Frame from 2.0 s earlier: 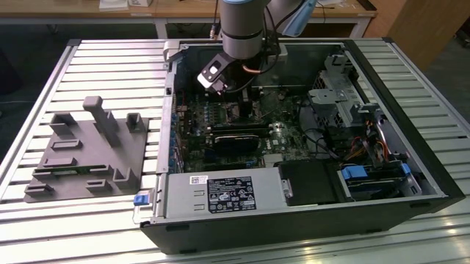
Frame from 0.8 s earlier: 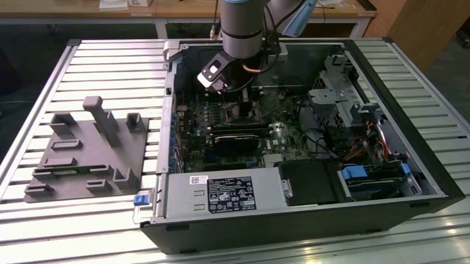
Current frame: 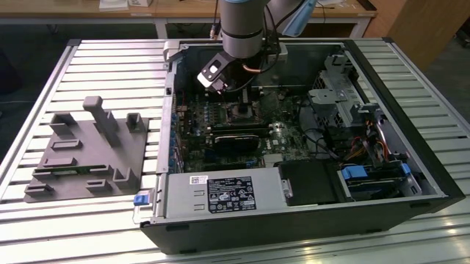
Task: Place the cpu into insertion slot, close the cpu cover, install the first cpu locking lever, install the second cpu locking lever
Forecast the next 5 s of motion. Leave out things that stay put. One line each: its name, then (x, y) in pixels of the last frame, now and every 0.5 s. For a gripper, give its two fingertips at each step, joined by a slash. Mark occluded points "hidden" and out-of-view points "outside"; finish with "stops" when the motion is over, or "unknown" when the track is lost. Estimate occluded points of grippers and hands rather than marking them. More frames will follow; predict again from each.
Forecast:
gripper: (244, 117)/(243, 113) (243, 115)/(243, 115) (243, 115)/(243, 115) (243, 116)/(243, 115) (243, 116)/(243, 116) (243, 116)/(243, 116) (243, 116)/(243, 116) (244, 113)/(244, 113) (244, 110)/(244, 110) (245, 106)/(245, 106) (245, 105)/(245, 105)

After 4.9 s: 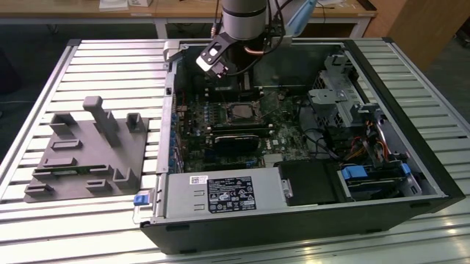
gripper: (245, 105)/(245, 105) (245, 105)/(245, 105) (245, 105)/(245, 105) (245, 103)/(245, 103) (245, 101)/(245, 101) (245, 101)/(245, 101) (247, 101)/(247, 101) (249, 101)/(249, 101) (251, 101)/(251, 100) (253, 101)/(253, 100) (256, 100)/(256, 100)

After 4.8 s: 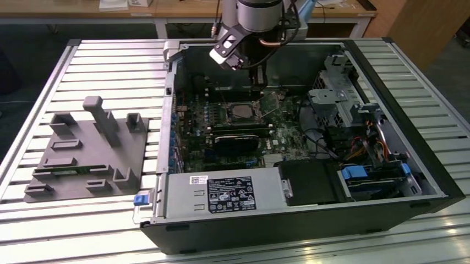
gripper: (255, 100)/(255, 100) (257, 100)/(257, 100) (260, 100)/(260, 100) (263, 100)/(263, 100) (267, 100)/(267, 100) (271, 99)/(271, 99) (274, 99)/(274, 99) (277, 99)/(277, 99) (279, 99)/(279, 99) (282, 99)/(282, 99) (284, 99)/(284, 99)

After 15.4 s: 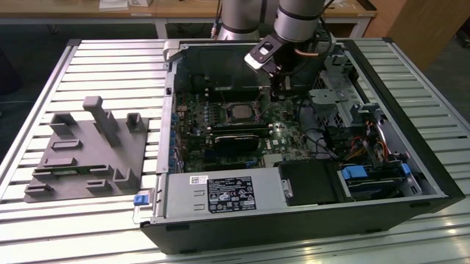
metal CPU socket cover: (264, 100) (263, 100) (262, 99) (259, 99) (254, 99) (243, 111) stops
gripper: (272, 105)/(272, 105) (270, 105)/(270, 105) (269, 105)/(269, 105) (265, 105)/(265, 105) (262, 106)/(262, 105) (260, 106)/(260, 106) (256, 106)/(256, 106) (253, 108)/(253, 108) (249, 111)/(249, 111) (245, 114)/(245, 113) (245, 114)/(245, 114)

